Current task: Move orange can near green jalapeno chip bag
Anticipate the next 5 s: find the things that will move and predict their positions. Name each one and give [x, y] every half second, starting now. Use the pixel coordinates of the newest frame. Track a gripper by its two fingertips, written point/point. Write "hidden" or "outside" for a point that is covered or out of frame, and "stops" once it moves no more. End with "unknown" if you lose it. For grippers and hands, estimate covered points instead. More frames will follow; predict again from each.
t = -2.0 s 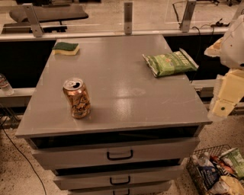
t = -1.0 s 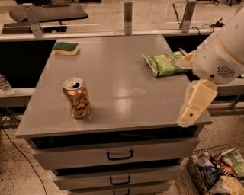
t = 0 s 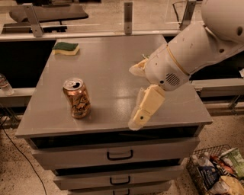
orange soda can: [77, 98] [77, 98] [77, 98] [77, 98] [77, 98] [81, 95] [94, 87] [98, 85] [110, 78] [147, 61] [167, 53]
robot gripper: [133, 127]/[130, 70] [116, 128]/[114, 73] [99, 127]/[99, 74] [85, 125]/[87, 76] [71, 121]/[75, 79] [68, 107]/[74, 83] [79, 95]/[86, 74] [84, 92]/[91, 70] [95, 84]/[102, 63] [130, 67]/[140, 45] [150, 58]/[161, 37]

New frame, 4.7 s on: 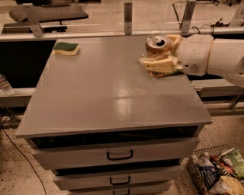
orange soda can: [158, 56] [171, 51] [181, 50] [188, 51] [195, 53] [194, 60] [192, 63] [191, 64] [191, 66] stops
robot gripper: [141, 61]/[152, 39] [155, 57]/[166, 36] [164, 55]/[175, 36] [171, 55]/[181, 38] [178, 54]/[188, 41] [178, 61]/[188, 48] [177, 63]/[188, 51] [175, 65]/[191, 52] [170, 69]/[198, 50] [170, 71]/[207, 47] [180, 70]/[220, 43]

